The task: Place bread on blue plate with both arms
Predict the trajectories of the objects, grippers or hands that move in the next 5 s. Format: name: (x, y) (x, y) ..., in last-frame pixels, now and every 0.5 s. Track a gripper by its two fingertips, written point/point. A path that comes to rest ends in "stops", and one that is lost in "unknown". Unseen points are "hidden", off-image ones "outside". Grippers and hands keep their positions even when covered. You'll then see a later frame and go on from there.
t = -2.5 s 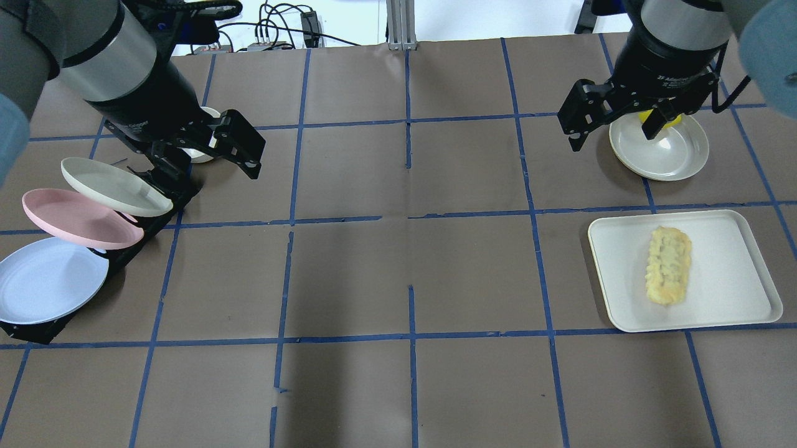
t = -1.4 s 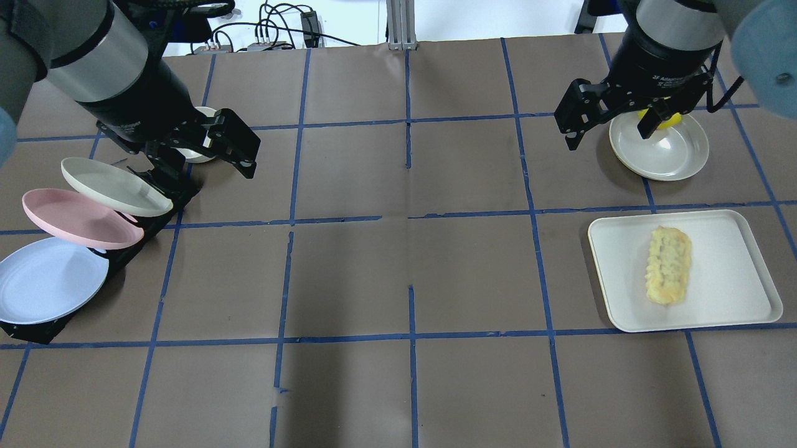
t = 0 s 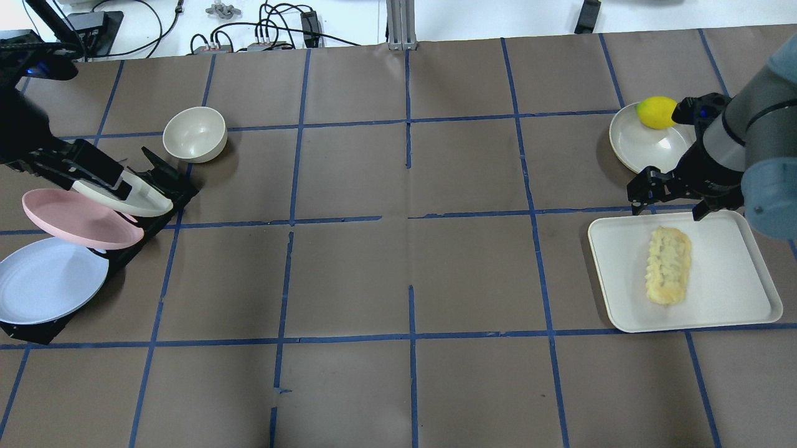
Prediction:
yellow bread: (669, 265) (669, 265) (669, 265) (669, 265) (669, 265) (669, 265) (668, 267) (669, 264) (666, 254) (680, 244) (690, 226)
blue plate: (49, 281) (49, 281) (49, 281) (49, 281) (49, 281) (49, 281) (49, 281) (49, 281) (49, 281) (46, 283) (32, 288)
robot's left gripper: (74, 185)/(126, 194) (6, 217)/(43, 228) outside/(21, 252) (9, 245)/(28, 248) (7, 225)/(24, 228) (29, 233)/(43, 234) (36, 251)/(48, 251) (28, 265)/(40, 265) (31, 269)/(40, 269) (30, 268)/(33, 268) outside/(1, 261)
robot's right gripper: (636, 209)/(692, 215) (654, 239)/(706, 251) (665, 249)/(716, 263) (648, 251)/(697, 265) (638, 251)/(686, 263) (635, 255)/(683, 266) (643, 260)/(677, 268) (657, 262)/(666, 264) (656, 249)/(664, 250) (667, 235)/(676, 237) (667, 220)/(677, 220)

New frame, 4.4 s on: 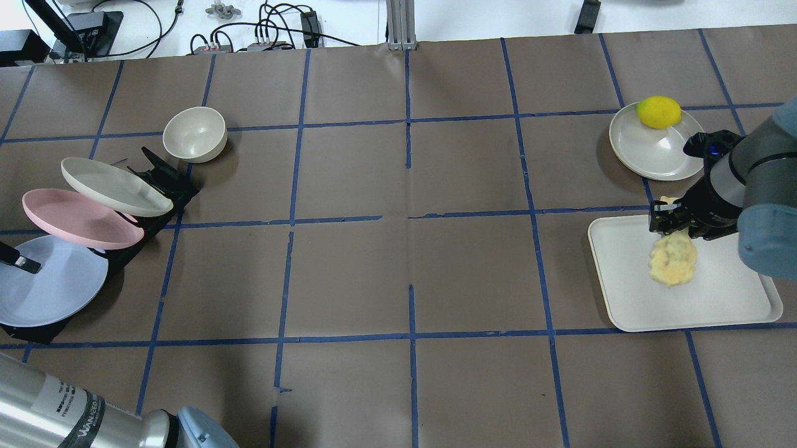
yellow bread: (673, 245) (692, 236) (682, 202) (645, 178) (608, 178) (590, 181) (559, 178) (532, 185) (516, 188) (501, 190) (456, 203)
blue plate: (47, 281) (40, 288) (17, 290) (40, 278) (130, 257) (261, 245) (360, 248) (381, 259) (372, 259) (363, 259) (367, 266)
robot's left gripper: (33, 269)/(37, 269) (11, 263)/(13, 263) outside outside (95, 234)/(97, 233) (231, 232)/(234, 231) (323, 238)/(327, 236) (344, 250)/(348, 248) (337, 258)/(356, 246) (304, 254)/(339, 240) (228, 248)/(272, 250)
robot's right gripper: (660, 239)/(668, 240) (674, 227)/(684, 228) (662, 190)/(673, 190) (624, 154)/(635, 154) (587, 169)/(597, 168) (570, 174)/(580, 173) (543, 170)/(551, 168) (519, 178)/(527, 176) (517, 179)/(524, 178) (503, 178)/(510, 177) (447, 192)/(455, 191)

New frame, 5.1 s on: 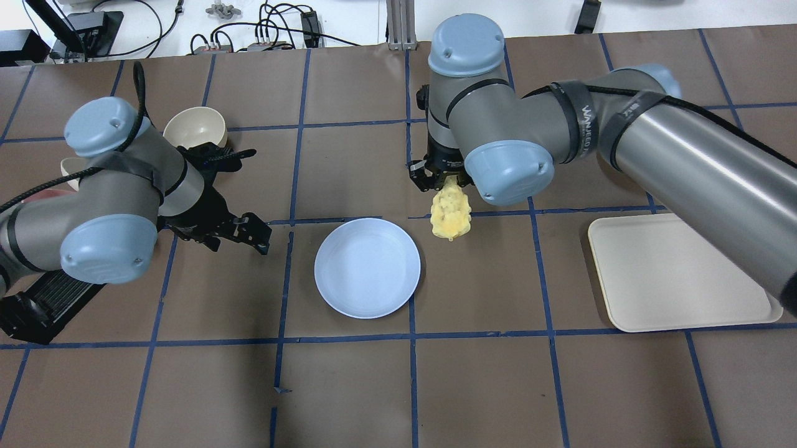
yellow bread: (450, 205) (417, 229) (388, 247) (369, 258) (375, 262) (384, 260) stops
robot's left gripper: (220, 247)/(265, 250) (139, 228)/(197, 231) (79, 200)/(147, 203) (82, 213)/(152, 214) (135, 220)/(207, 222) (193, 216)/(258, 220) (185, 213)/(249, 219) stops
robot's right gripper: (443, 194)/(451, 193) (414, 218)/(421, 217) (388, 235)/(395, 235) (370, 246)/(377, 245) (357, 243)/(386, 243) (349, 240)/(395, 238) (413, 171)/(462, 164) (546, 137)/(607, 132) (601, 166)/(672, 163) (598, 170)/(674, 176) (594, 175)/(672, 181)

